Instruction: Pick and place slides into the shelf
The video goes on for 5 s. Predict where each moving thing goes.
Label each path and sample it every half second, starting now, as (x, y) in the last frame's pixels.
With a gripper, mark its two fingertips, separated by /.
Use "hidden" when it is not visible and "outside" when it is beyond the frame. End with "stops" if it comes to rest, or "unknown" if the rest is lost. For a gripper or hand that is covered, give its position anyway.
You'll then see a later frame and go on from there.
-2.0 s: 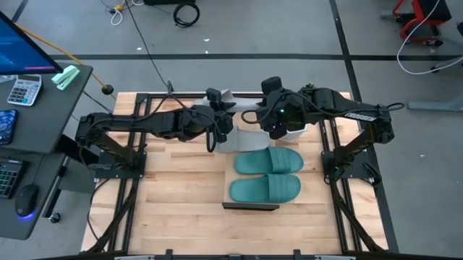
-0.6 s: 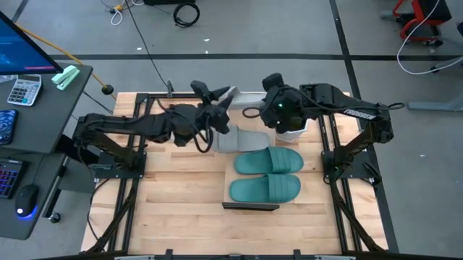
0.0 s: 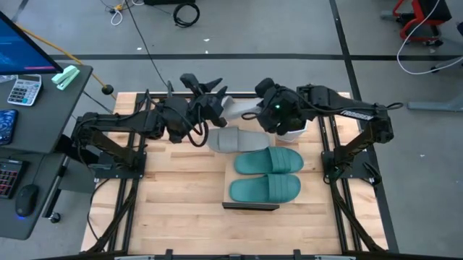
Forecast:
robot's right gripper: (260, 107)/(259, 105) (253, 112)/(252, 110) (254, 107)/(253, 105) (255, 109)/(253, 107) (259, 114)/(257, 112) (261, 114)/(260, 111) (264, 117)/(262, 114) (266, 118)/(263, 116) (270, 122)/(264, 116) (271, 123)/(265, 116) (257, 139)/(252, 132)

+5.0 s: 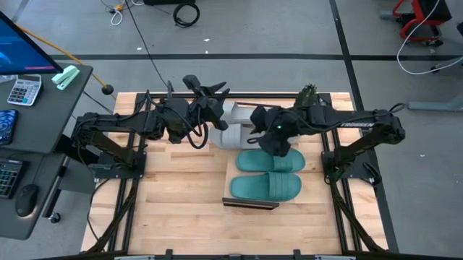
robot's left gripper: (225, 82)/(229, 88) (220, 95)/(224, 101) (204, 122)/(209, 124) (205, 127)/(210, 128) (198, 128)/(199, 126) (196, 120)/(196, 119) (187, 115)/(187, 115) stops
robot's right gripper: (257, 139)/(252, 132) (243, 140)/(242, 130) (241, 142)/(242, 133) (247, 138)/(250, 132) (252, 136)/(256, 131) (244, 133)/(250, 131) (239, 137)/(244, 136) (238, 137)/(243, 137) (236, 136)/(241, 136) stops

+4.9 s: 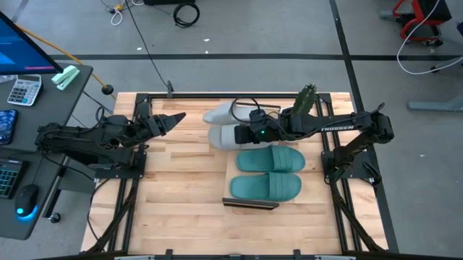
light gray slide sandal: (235, 115) (235, 115) (234, 116) (230, 117) (228, 118) stops
robot's right gripper: (239, 136)/(239, 136) (238, 139)/(238, 139) (238, 140)/(238, 140) (241, 140)/(242, 140) (246, 133)/(246, 133) (237, 118)/(242, 116) (236, 100)/(241, 98) (227, 100)/(233, 98) (235, 97)/(241, 94) (221, 104)/(237, 104) (224, 101)/(239, 103)

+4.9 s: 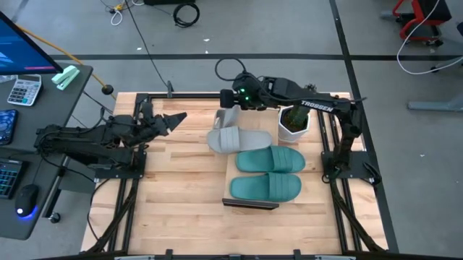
light gray slide sandal: (226, 118) (226, 118) (226, 118) (226, 118) (226, 118) (225, 117) (226, 116) (229, 114) (234, 113) (238, 111) (241, 112)
robot's right gripper: (224, 101)/(238, 103) (230, 104)/(244, 105) (229, 107)/(242, 108) (230, 107)/(241, 107) (232, 107)/(239, 107) (233, 107)/(238, 107) (234, 106)/(238, 106) (239, 101)/(243, 101) (247, 102)/(251, 102) (250, 98)/(254, 98) (257, 102)/(261, 103)

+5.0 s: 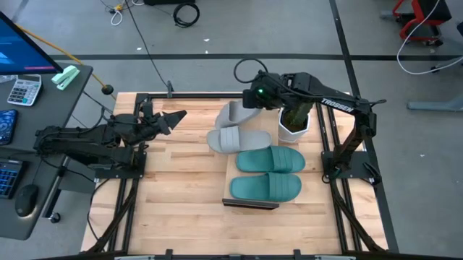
robot's right gripper: (257, 102)/(261, 103) (263, 108)/(267, 108) (267, 116)/(271, 116) (271, 123)/(274, 122) (271, 123)/(275, 123) (269, 125)/(278, 123) (270, 123)/(277, 122) (270, 119)/(276, 117) (269, 130)/(272, 128) (282, 155)/(283, 154) (300, 166)/(306, 166)

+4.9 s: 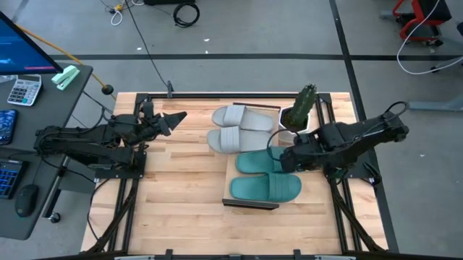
robot's right gripper: (300, 169)/(304, 168) (302, 165)/(311, 165) (300, 161)/(308, 162) (293, 161)/(300, 161) (290, 161)/(297, 161) (289, 161)/(297, 161) (306, 160)/(308, 160) (311, 143)/(311, 143) (302, 150)/(302, 150) (297, 156)/(297, 156) (292, 159)/(292, 159)

